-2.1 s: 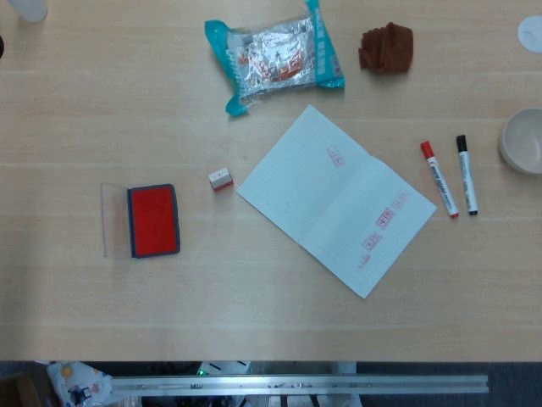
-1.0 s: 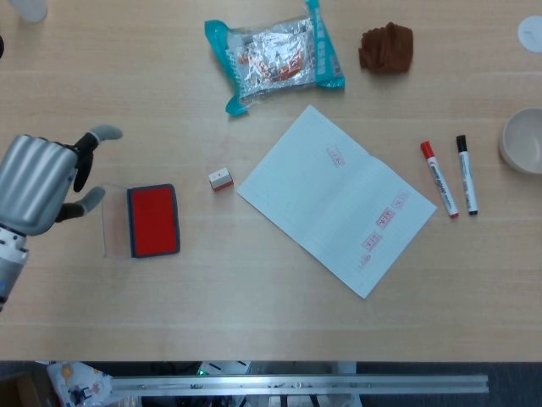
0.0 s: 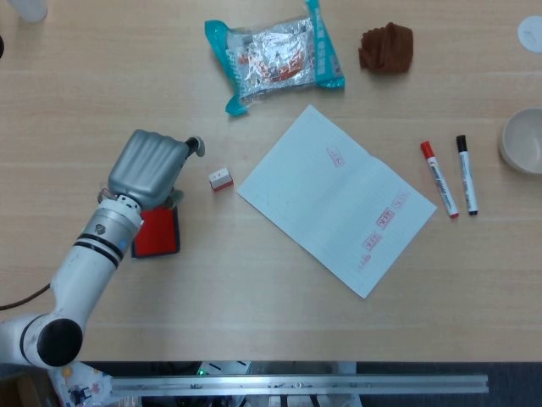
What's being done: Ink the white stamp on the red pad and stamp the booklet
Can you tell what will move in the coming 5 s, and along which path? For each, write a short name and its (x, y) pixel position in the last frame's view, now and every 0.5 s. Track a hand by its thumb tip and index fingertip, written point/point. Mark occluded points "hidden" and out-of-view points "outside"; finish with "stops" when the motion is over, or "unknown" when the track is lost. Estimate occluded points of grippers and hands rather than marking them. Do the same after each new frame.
white stamp with red base: (221, 179) (221, 179) (221, 179) (222, 181) (223, 187) (223, 187) (224, 189) (224, 190) (224, 190) hidden hidden
grey robot hand: (180, 194)/(201, 153) (206, 197)/(229, 158) (202, 196)/(219, 159) (213, 194)/(225, 169) (216, 196)/(226, 177) (217, 195)/(226, 177) (219, 196)/(226, 178) stops

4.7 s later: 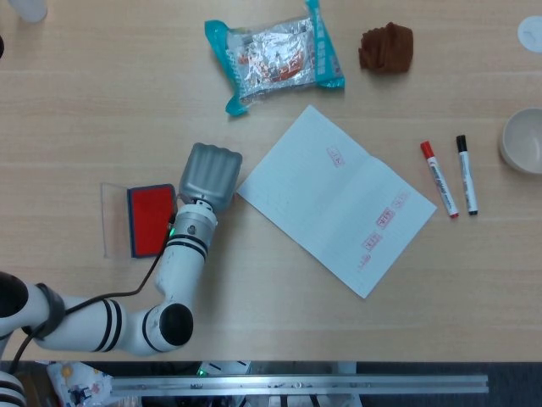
white stamp with red base: hidden hidden hidden (224, 184) (201, 180) hidden hidden hidden hidden hidden hidden
grey robot hand: (221, 198)/(227, 181) (223, 199)/(229, 181) (227, 199)/(232, 181) (219, 192)/(226, 175) (195, 188)/(204, 171) (174, 211)/(187, 197) (160, 216)/(174, 203) (159, 216)/(172, 202) (161, 215)/(174, 201) (171, 211)/(185, 197) (218, 209)/(232, 196)

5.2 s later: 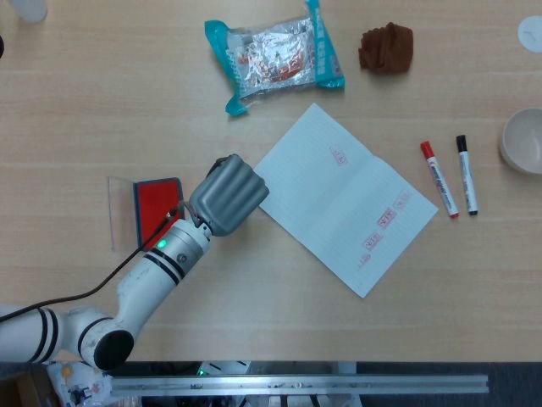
grey robot hand: (240, 209)/(254, 196) (271, 210)/(285, 199) (282, 210)/(296, 200) (284, 208)/(299, 198) (287, 209)/(301, 200) (285, 206)/(299, 196) (285, 206)/(300, 197) (287, 205)/(301, 195) (260, 199)/(275, 188) (235, 208)/(250, 197) (229, 218)/(243, 207)

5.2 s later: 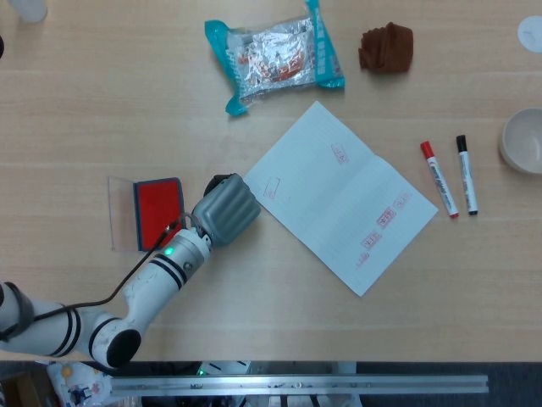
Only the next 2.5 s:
grey robot hand: (230, 220)/(245, 208) (227, 216)/(242, 203) (220, 214)/(242, 192) (200, 198)/(228, 162) (105, 170)/(120, 125) outside

